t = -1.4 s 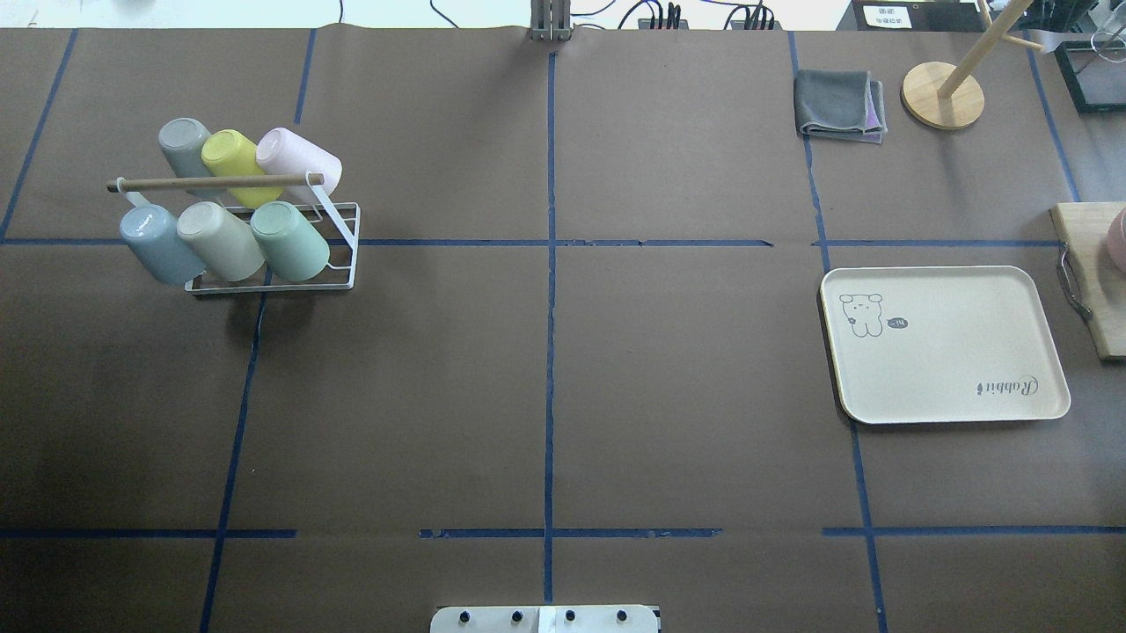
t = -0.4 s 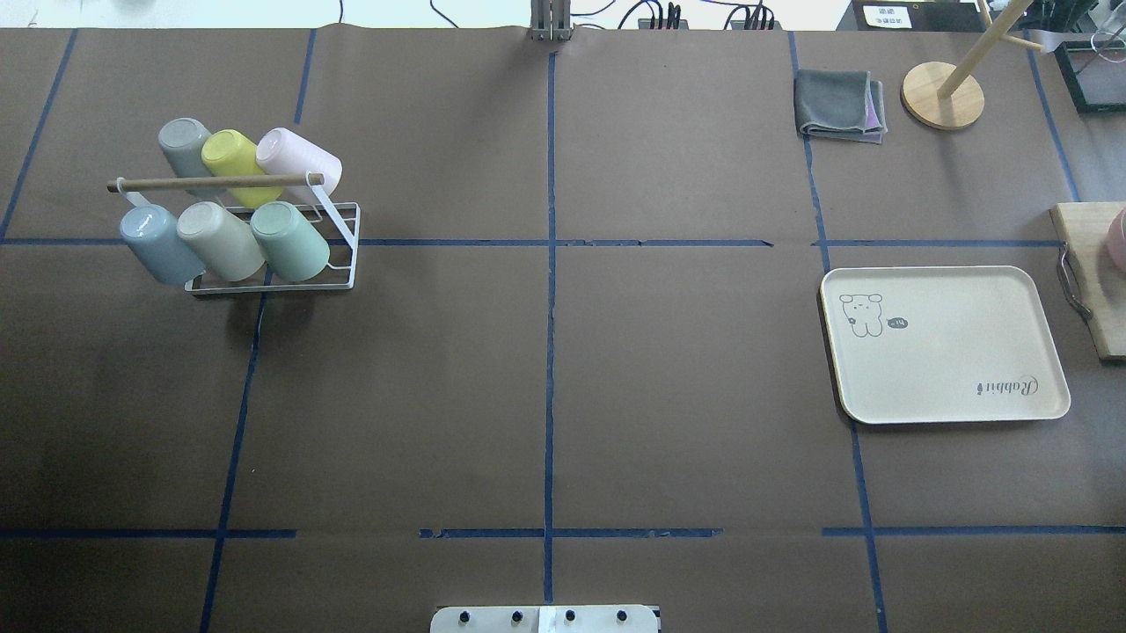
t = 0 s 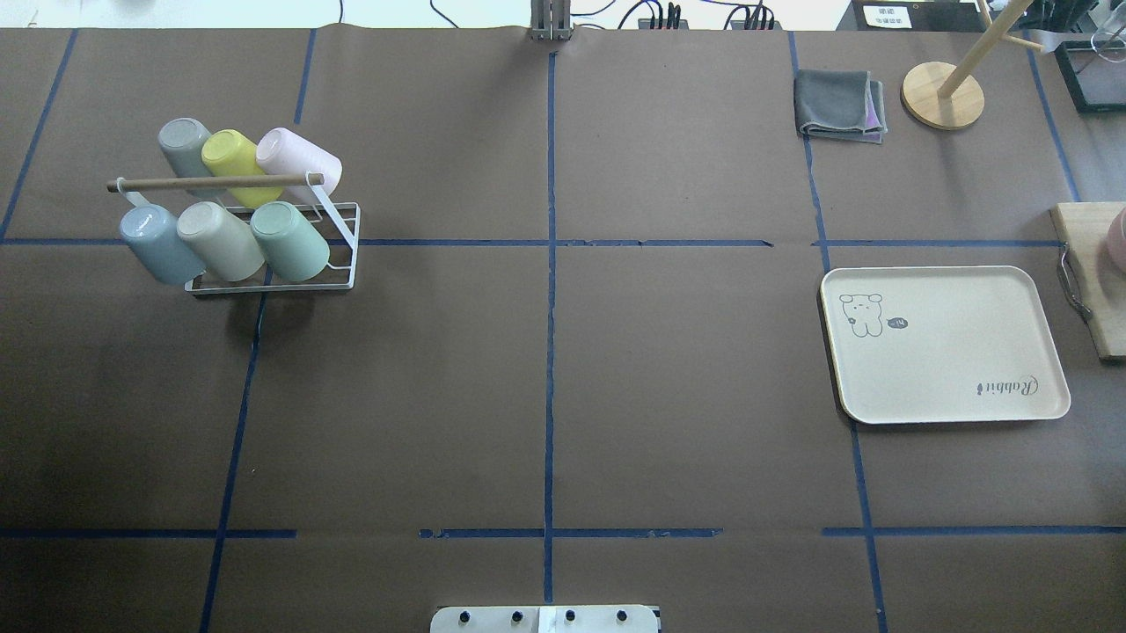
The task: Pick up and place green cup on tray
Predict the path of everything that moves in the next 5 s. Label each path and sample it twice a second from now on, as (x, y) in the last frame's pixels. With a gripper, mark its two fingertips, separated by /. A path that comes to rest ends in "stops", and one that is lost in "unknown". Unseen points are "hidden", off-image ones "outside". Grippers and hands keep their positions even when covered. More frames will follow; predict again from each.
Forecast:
cream rabbit tray: (943, 345) (943, 345) (943, 345) (943, 345) (943, 345) (943, 345) (943, 345) (943, 345) (943, 345) (934, 338) (923, 330)
robot's right gripper: outside outside outside (1112, 253)/outside (1060, 301)/(1124, 306) (1035, 326)/(1099, 329) (1019, 336)/(1081, 341) (1024, 342)/(1077, 346) (1030, 347)/(1078, 351) (1046, 349)/(1052, 349) (1037, 337)/(1041, 337)

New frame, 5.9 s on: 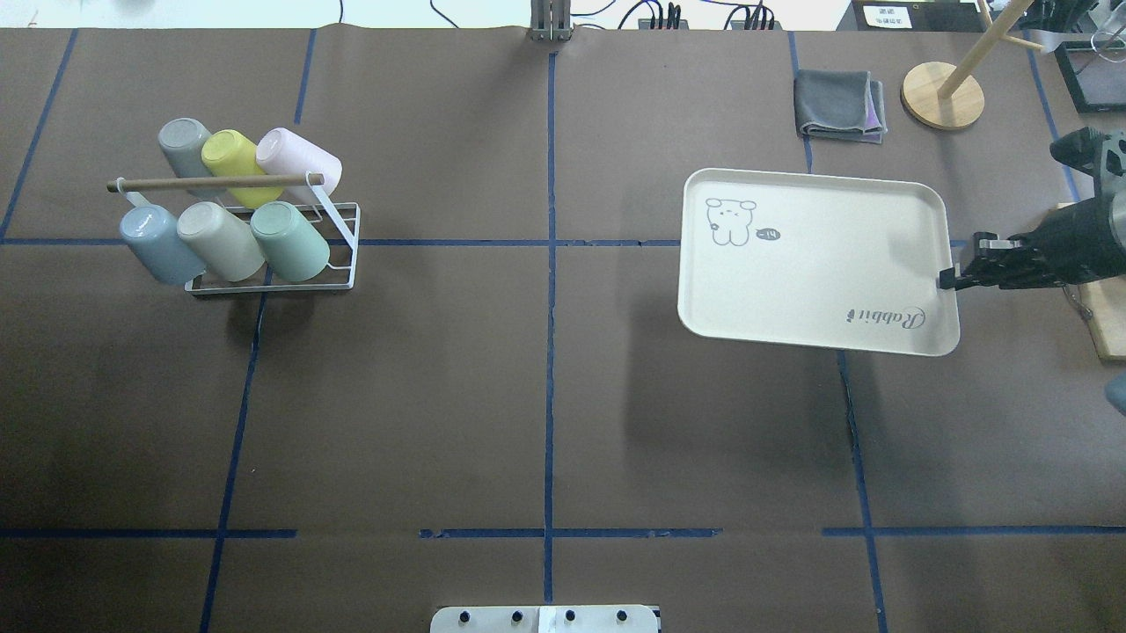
cream rabbit tray: (818, 262) (638, 278) (577, 312) (542, 342) stops
robot's left gripper: outside outside outside outside outside outside outside outside (27, 126)/(74, 218) (163, 196)/(162, 281) (264, 217)/(222, 283)
robot's right gripper: (937, 281)/(940, 282) (763, 300)/(766, 302) (667, 350)/(670, 351) (660, 358)/(663, 359) (649, 349)/(677, 355) (680, 286)/(737, 306) (768, 230)/(835, 245) (891, 211)/(964, 205) (961, 217)/(1033, 204) stops

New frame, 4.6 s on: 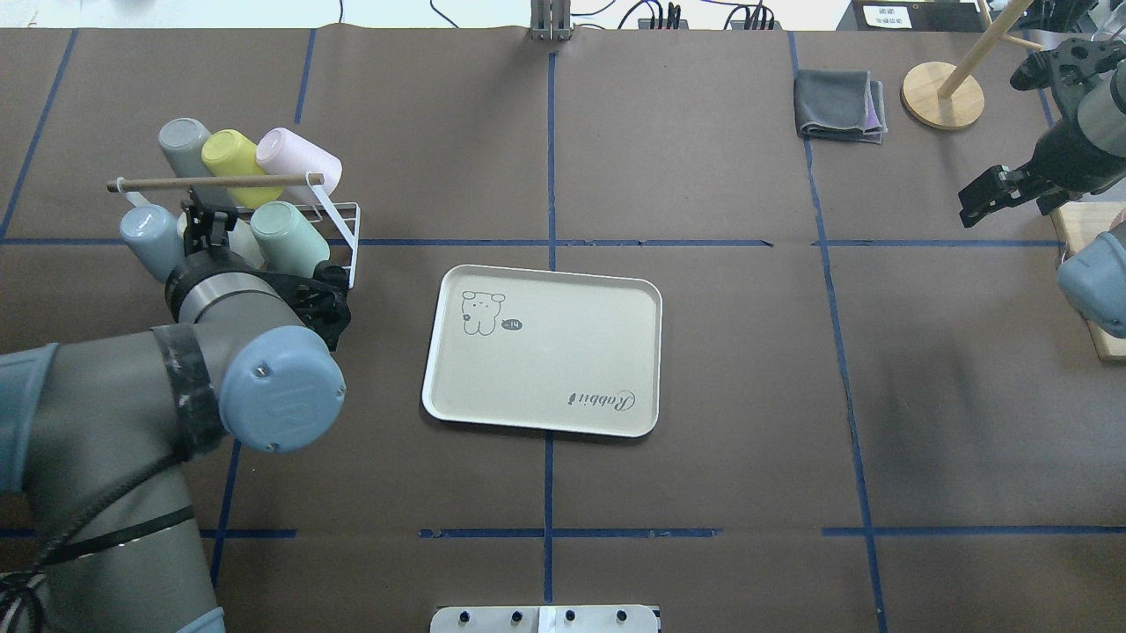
robot's left gripper: (198, 208)/(183, 288) (281, 218)/(237, 282) (308, 223)/(250, 274) (319, 226)/(260, 270) (321, 224)/(262, 264) (314, 213)/(257, 251) (312, 214)/(257, 250) (310, 215)/(260, 249) (306, 216)/(263, 245) (306, 213)/(264, 242) (301, 205)/(258, 235)

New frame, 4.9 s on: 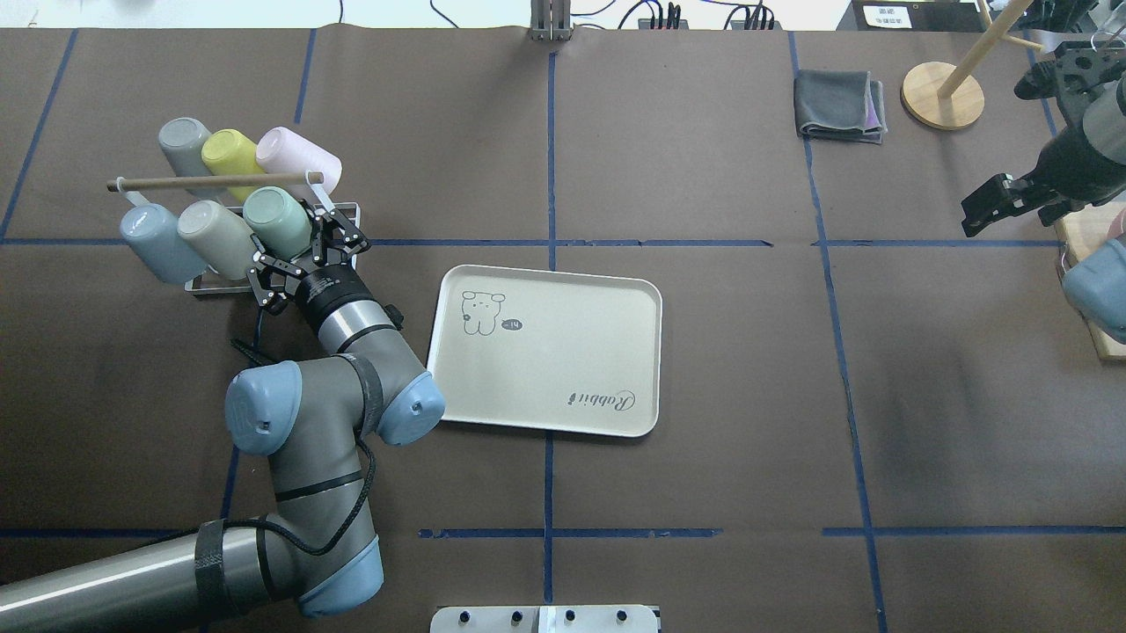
green cup: (281, 225) (277, 220) (272, 214) (266, 205) (235, 179) (194, 143) (207, 169) (218, 192) hidden hidden (478, 212)
robot's left gripper: (302, 205)/(259, 235) (300, 202)/(256, 232) (296, 195)/(251, 226) (293, 187)/(248, 219) (266, 160)/(219, 195) (232, 122)/(184, 164) (222, 127)/(189, 183) (249, 174)/(248, 239) (313, 196)/(347, 258) (390, 193)/(440, 239) (457, 196)/(508, 231)

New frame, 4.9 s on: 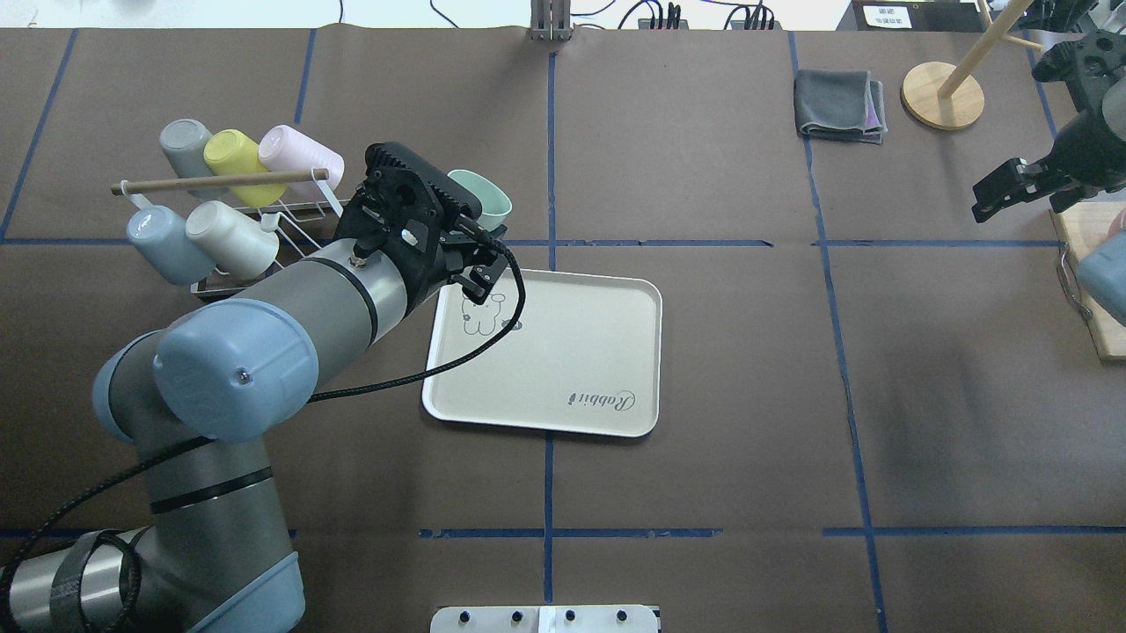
green cup: (473, 207) (505, 233) (515, 248) (523, 263) (531, 276) (538, 287) (546, 298) (544, 303) (540, 307) (547, 308) (556, 306)
robot's left gripper: (449, 195)/(499, 232) (488, 219)/(534, 248) (504, 240)/(545, 266) (512, 247)/(551, 273) (521, 268)/(560, 293) (532, 276)/(572, 301) (535, 287)/(574, 312) (533, 292)/(572, 317) (529, 293)/(571, 320) (526, 292)/(574, 324) (526, 288)/(580, 325)

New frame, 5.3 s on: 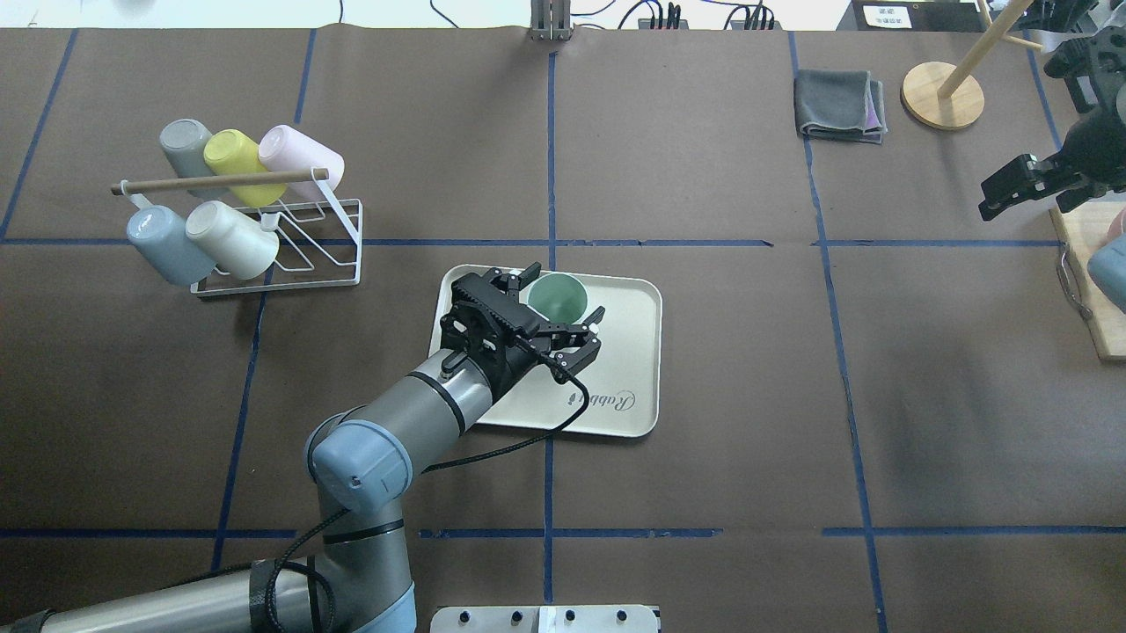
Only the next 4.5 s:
robot's left gripper: (543, 270)/(601, 311) (539, 205)/(605, 256) (408, 107)/(473, 157) (169, 59)/(232, 94) outside outside outside outside outside outside
robot's right gripper: (986, 214)/(1058, 206) (993, 205)/(1066, 198) (1014, 187)/(1087, 183) (1037, 173)/(1111, 171) (1042, 168)/(1116, 167) (1051, 161)/(1124, 162) (1074, 145)/outside (1097, 137)/outside outside outside

